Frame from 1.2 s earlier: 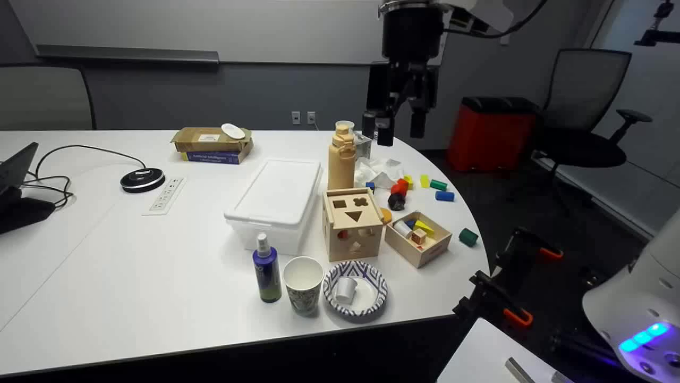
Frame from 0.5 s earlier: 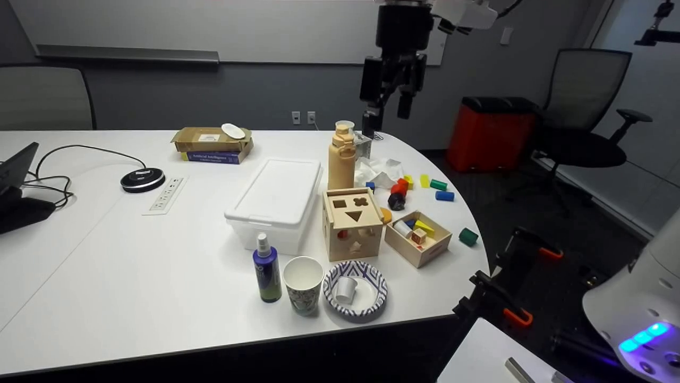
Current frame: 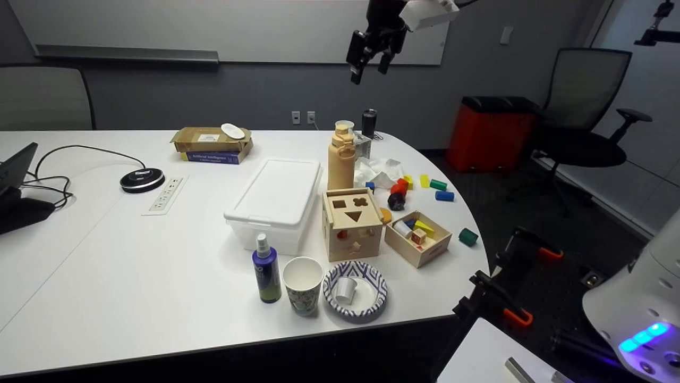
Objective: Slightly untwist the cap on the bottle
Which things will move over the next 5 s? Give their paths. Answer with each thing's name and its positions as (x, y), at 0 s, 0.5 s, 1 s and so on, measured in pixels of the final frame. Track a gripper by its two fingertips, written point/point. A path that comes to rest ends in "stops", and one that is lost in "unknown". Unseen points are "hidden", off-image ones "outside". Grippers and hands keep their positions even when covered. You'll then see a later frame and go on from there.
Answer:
gripper: (380, 72)/(356, 82) (368, 77)/(344, 85) (367, 95)/(343, 102) (359, 111)/(335, 115) (358, 122)/(334, 126) (350, 126)/(337, 128) (347, 127)/(335, 129) (345, 127)/(335, 130) (344, 128)/(335, 131) (342, 128)/(334, 132) (335, 128)/(330, 133)

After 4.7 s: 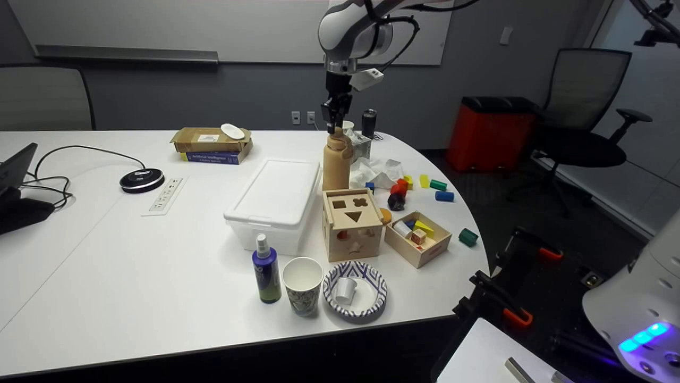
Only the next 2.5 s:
gripper: (338, 128)/(332, 132) (334, 129)/(330, 133) (334, 129)/(332, 134) (329, 129)/(328, 135) (322, 107)/(320, 117) (323, 72)/(311, 82)

